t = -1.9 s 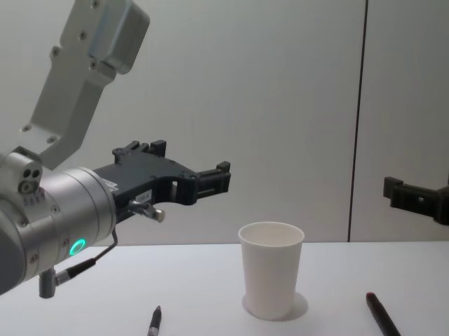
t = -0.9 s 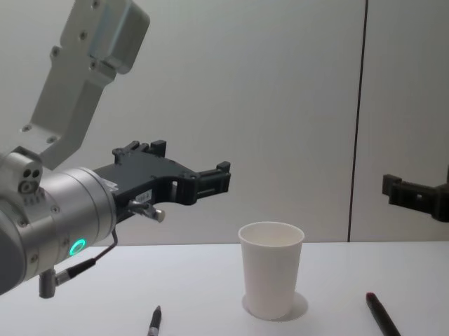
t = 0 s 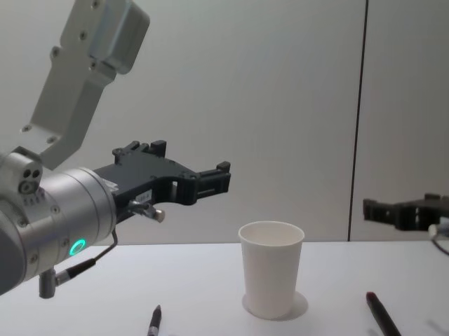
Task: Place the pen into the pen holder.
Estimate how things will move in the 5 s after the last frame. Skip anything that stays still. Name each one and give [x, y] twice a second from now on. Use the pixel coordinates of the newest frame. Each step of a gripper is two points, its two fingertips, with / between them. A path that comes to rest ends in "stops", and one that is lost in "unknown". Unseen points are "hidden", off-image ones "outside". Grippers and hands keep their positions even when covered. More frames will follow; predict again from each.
black marker with red ends: [388, 327] [388, 327] [388, 327] [383, 327] [378, 327] [373, 314] [368, 272] [356, 221] [335, 175] [303, 146] [277, 158]
right gripper: [367, 207]/[429, 200] [351, 249]/[412, 244] [344, 288]/[403, 284] [353, 301]/[391, 298] [361, 314]/[379, 312] [359, 304]/[373, 302] [353, 263]/[367, 260] [342, 213]/[357, 208] [323, 167]/[338, 161] [292, 138]/[307, 132] [266, 150]/[281, 144]

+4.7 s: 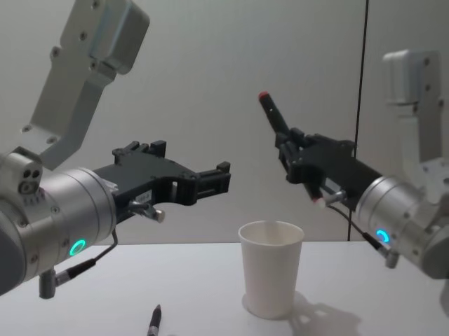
black marker with red ends: [290, 148] [267, 165] [259, 174] [270, 210] [282, 246] [267, 248] [274, 250] stops
left gripper: [161, 146]/[225, 167] [161, 146]/[225, 167] [161, 146]/[225, 167] [161, 146]/[225, 167] [161, 146]/[225, 167] [161, 146]/[225, 167] [161, 146]/[225, 167] [161, 146]/[225, 167] [161, 146]/[225, 167] [161, 146]/[225, 167] [153, 158]/[218, 178]
right gripper: [279, 139]/[295, 133] [257, 158]/[272, 151] [249, 167]/[264, 161] [242, 171]/[269, 162] [236, 175]/[275, 162] [235, 165]/[282, 150] [241, 131]/[290, 123] [279, 125]/[331, 117] [317, 120]/[373, 112] [355, 114]/[415, 107] [374, 123]/[427, 117]

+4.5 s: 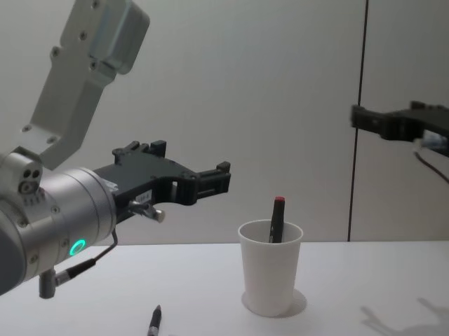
left gripper: [161, 146]/[225, 167] [153, 158]/[218, 178] [146, 171]/[211, 188] [136, 192]/[200, 206] [116, 251]/[179, 259] [106, 294]/[167, 304] [107, 320]/[161, 329] [131, 333]/[150, 335] [138, 335]/[149, 335] stops
right gripper: [355, 114]/[415, 107] [374, 123]/[427, 117] [394, 131]/[439, 127] [409, 138]/[448, 135] stops

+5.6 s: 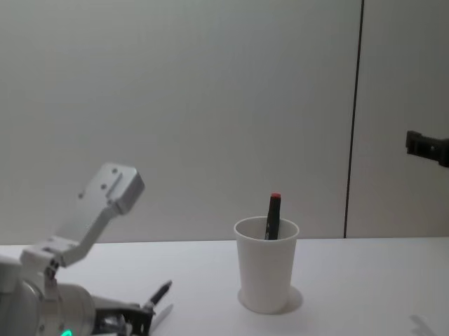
black and silver ballpoint pen: [141, 315] [128, 251] [138, 205] [155, 175] [177, 154] [197, 140] [211, 137] [221, 134] stops
left gripper: [137, 310]/[149, 314] [124, 244]/[138, 248] [134, 197]/[148, 201] [150, 167]/[164, 172] [170, 148]/[184, 154] [188, 136]/[202, 142] [202, 134]/[216, 141] [212, 132]/[225, 140] stops
right gripper: [410, 139]/[448, 136] [410, 139]/[448, 136] [410, 139]/[448, 136] [410, 139]/[448, 136] [410, 139]/[448, 136] [405, 135]/[447, 132] [391, 124]/[442, 122] [373, 109]/[428, 110] [342, 92]/[387, 101] [306, 85]/[342, 104] [275, 89]/[307, 115]

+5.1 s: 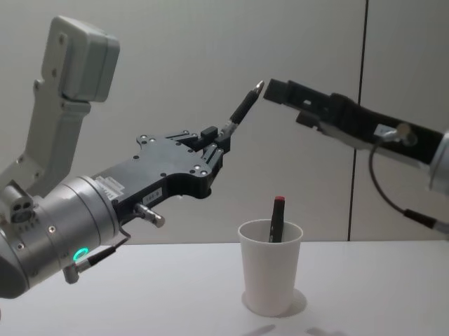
black and silver ballpoint pen: [222, 134] [222, 134] [222, 134] [223, 134] [228, 133] [234, 130] [244, 128] [264, 128] [284, 128] [290, 143] [285, 203]
left gripper: [213, 132]/[226, 140] [213, 132]/[226, 140] [213, 132]/[226, 140] [213, 132]/[226, 140] [212, 131]/[228, 141] [206, 127]/[238, 144] [198, 124]/[246, 148] [196, 123]/[248, 149] stops
right gripper: [269, 90]/[300, 118] [247, 89]/[278, 118] [224, 89]/[256, 118] [222, 97]/[243, 115] [230, 101]/[242, 110] [235, 99]/[246, 106] [245, 97]/[256, 104] [263, 97]/[276, 102] [282, 98]/[295, 101] [286, 114]/[300, 115] [278, 136]/[295, 134]

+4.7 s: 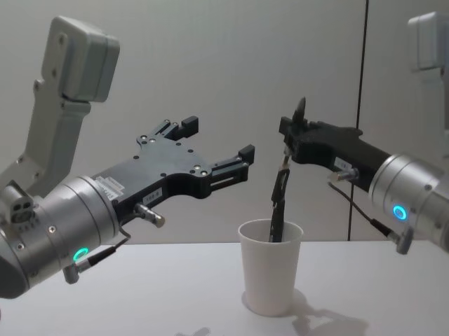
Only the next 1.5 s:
black and silver ballpoint pen: [288, 153] [283, 237] [288, 253] [290, 253]
right gripper: [283, 125]/[298, 125] [275, 143]/[294, 139] [261, 154]/[296, 147] [253, 158]/[301, 150]

